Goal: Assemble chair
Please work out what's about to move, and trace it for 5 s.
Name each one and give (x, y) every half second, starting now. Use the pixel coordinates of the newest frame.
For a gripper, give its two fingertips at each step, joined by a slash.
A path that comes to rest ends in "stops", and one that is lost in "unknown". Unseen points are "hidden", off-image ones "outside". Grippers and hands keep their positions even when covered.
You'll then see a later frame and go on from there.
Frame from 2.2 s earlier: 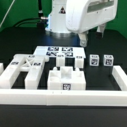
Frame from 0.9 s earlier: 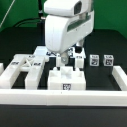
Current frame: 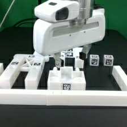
white chair seat: (67, 80) (67, 80) (67, 80) (67, 80) (66, 80) (67, 81) (82, 82) (93, 84) (97, 85) (100, 85) (99, 85)
gripper: (62, 66)/(81, 59) (62, 65)/(85, 61) (70, 75)/(94, 74) (71, 81)/(93, 79) (79, 80)/(86, 80) (82, 80)/(83, 80) (97, 81)/(98, 81) (109, 84)/(110, 84) (114, 85)/(115, 85) (114, 85)/(115, 84) (106, 76)/(121, 75)

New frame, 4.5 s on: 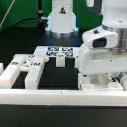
gripper: (114, 85)/(115, 84) (106, 76)/(121, 75) (81, 59)/(103, 56) (79, 58)/(100, 56) (71, 55)/(91, 55) (71, 55)/(91, 54) (70, 56)/(90, 55) (70, 57)/(89, 56) (70, 60)/(89, 58) (73, 64)/(88, 62) (77, 61)/(85, 60)

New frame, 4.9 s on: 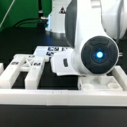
white chair leg: hidden hidden (83, 54) (85, 52) (88, 51) (97, 52) (105, 55) (111, 60) (116, 65) (117, 68) (116, 72)
gripper: (77, 63)/(85, 61) (80, 48)/(89, 46) (81, 53)/(90, 51) (82, 49)/(92, 47) (85, 48)/(96, 47) (93, 44)/(104, 43) (100, 45)/(112, 44) (105, 50)/(117, 49) (112, 56)/(123, 55) (114, 59)/(125, 58) (111, 63)/(122, 62)

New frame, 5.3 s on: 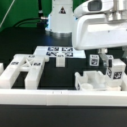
white chair seat: (97, 85) (98, 85) (98, 85) (98, 85) (98, 85) (98, 85) (97, 85) (101, 85) (105, 85) stops
white chair leg: (115, 75) (115, 75) (115, 75) (115, 75) (115, 75) (115, 75) (113, 75) (116, 75) (119, 76) (120, 76) (121, 76)
gripper: (111, 66)/(121, 65) (108, 67)/(123, 65) (101, 58)/(126, 56) (100, 58)/(125, 55) (99, 60)/(123, 56) (99, 67)/(123, 62) (104, 66)/(119, 63) (107, 65)/(119, 64) (115, 65)/(126, 66) (118, 64)/outside (121, 64)/outside

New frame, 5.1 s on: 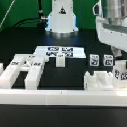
gripper: (120, 64)/outside (115, 63)/outside (109, 64)/outside (108, 66)/outside (113, 67)/outside (116, 66)/outside (117, 65)/outside (120, 64)/outside (118, 63)/outside (113, 64)/outside (107, 66)/outside

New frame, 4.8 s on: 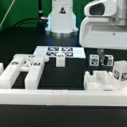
gripper: (108, 64)/outside (107, 67)/outside (111, 69)/outside (116, 68)/(126, 66) (115, 67)/outside (116, 67)/outside (119, 66)/outside (113, 65)/outside (109, 65)/outside (110, 67)/outside (111, 71)/outside

